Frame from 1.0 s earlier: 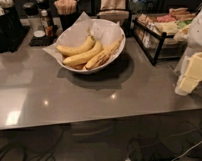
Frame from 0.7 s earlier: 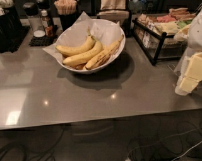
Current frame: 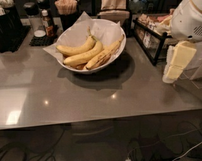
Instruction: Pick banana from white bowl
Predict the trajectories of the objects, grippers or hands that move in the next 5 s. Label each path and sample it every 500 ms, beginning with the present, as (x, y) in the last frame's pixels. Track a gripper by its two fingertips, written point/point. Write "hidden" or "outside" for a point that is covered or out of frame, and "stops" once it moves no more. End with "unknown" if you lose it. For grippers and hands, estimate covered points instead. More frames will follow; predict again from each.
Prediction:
robot gripper with cream fingers: (156, 30)/(167, 81) (145, 26)/(157, 75) (133, 23)/(148, 69) (121, 20)/(139, 63) (110, 19)/(132, 56) (111, 18)/(131, 56) (111, 20)/(128, 56) (109, 21)/(124, 54) (108, 25)/(121, 52) (108, 29)/(118, 50) (103, 27)/(113, 49)

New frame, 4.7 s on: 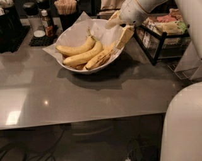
brown-spotted banana: (104, 54) (104, 54) (104, 54) (104, 54) (104, 54) (104, 53) (104, 53) (103, 53) (102, 52) (103, 45) (104, 47)
robot gripper with cream fingers: (106, 27)/(116, 49) (102, 27)/(111, 49) (100, 31)/(108, 52) (100, 37)/(108, 56) (102, 41)/(109, 58) (104, 43)/(110, 58) (105, 44)/(110, 57) (107, 44)/(111, 56) (110, 42)/(114, 53) (112, 34)/(115, 46) (114, 36)/(116, 49)

